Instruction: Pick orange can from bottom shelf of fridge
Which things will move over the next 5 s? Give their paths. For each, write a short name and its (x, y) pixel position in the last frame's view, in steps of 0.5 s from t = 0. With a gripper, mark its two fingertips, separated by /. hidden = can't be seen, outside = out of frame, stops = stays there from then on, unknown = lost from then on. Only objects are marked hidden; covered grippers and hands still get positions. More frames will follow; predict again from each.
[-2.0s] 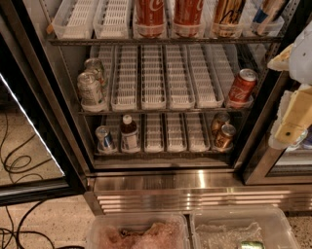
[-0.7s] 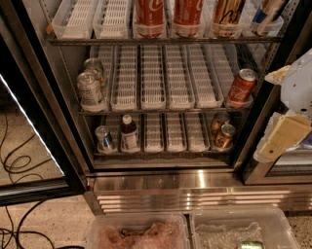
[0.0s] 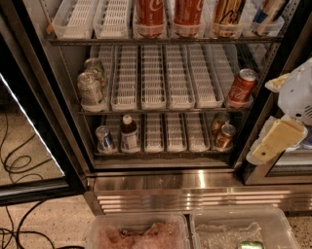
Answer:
robot gripper: (250, 160)/(266, 85) (236, 166)/(260, 96) (222, 169)/(249, 103) (215, 174)/(248, 116) (214, 176)/(249, 124) (210, 169)/(245, 119) (209, 166)/(244, 118) (211, 170)/(240, 122) (213, 173)/(237, 127) (210, 172)/(236, 127) (203, 168)/(235, 128)

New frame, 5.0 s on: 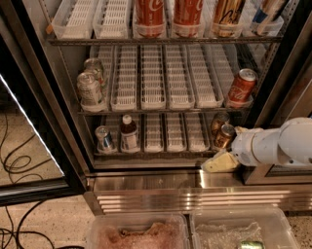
robot gripper: (203, 168)/(235, 128) (199, 162)/(234, 125) (198, 161)/(232, 124) (199, 161)/(234, 125) (203, 161)/(236, 126) (205, 161)/(238, 127) (204, 163)/(236, 127) (202, 160)/(234, 128) (201, 159)/(233, 128) (200, 157)/(232, 128) (198, 156)/(231, 128)

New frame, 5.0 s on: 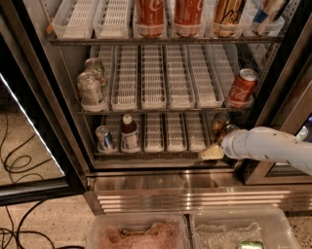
robot gripper: (198, 156)/(231, 128) (199, 156)/(232, 129) (197, 158)/(228, 127) (195, 160)/(225, 125) (195, 158)/(226, 126) (196, 154)/(232, 126) (196, 153)/(233, 128) (199, 153)/(237, 129) stops

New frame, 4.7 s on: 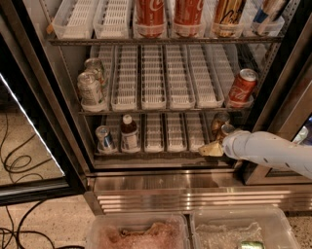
robot gripper: (198, 151)/(237, 129) (198, 151)/(237, 130) (198, 150)/(237, 131) (197, 150)/(236, 130) (196, 151)/(236, 131) (196, 150)/(235, 134) (196, 150)/(234, 136) stops

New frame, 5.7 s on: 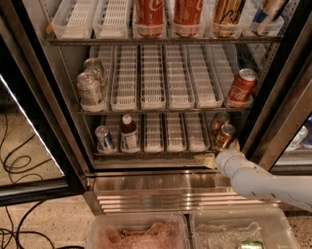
robot gripper: (195, 158)/(236, 139) (194, 156)/(236, 138) (194, 156)/(236, 137) (192, 153)/(236, 135) (191, 151)/(235, 134) (192, 149)/(235, 133) (195, 146)/(234, 133) (201, 144)/(233, 133) (207, 142)/(231, 133) (211, 140)/(230, 134) (211, 140)/(230, 134)

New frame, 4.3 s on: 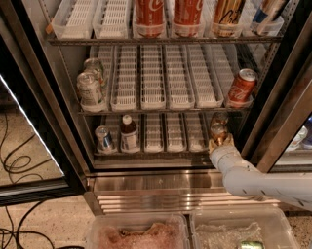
robot gripper: (211, 140)/(230, 134) (211, 140)/(230, 134) (211, 140)/(230, 134) (204, 142)/(229, 133) (198, 145)/(231, 133) (193, 150)/(234, 133) (191, 150)/(235, 133) (191, 148)/(235, 132) (191, 143)/(237, 128) (192, 140)/(239, 126) (199, 136)/(234, 126)

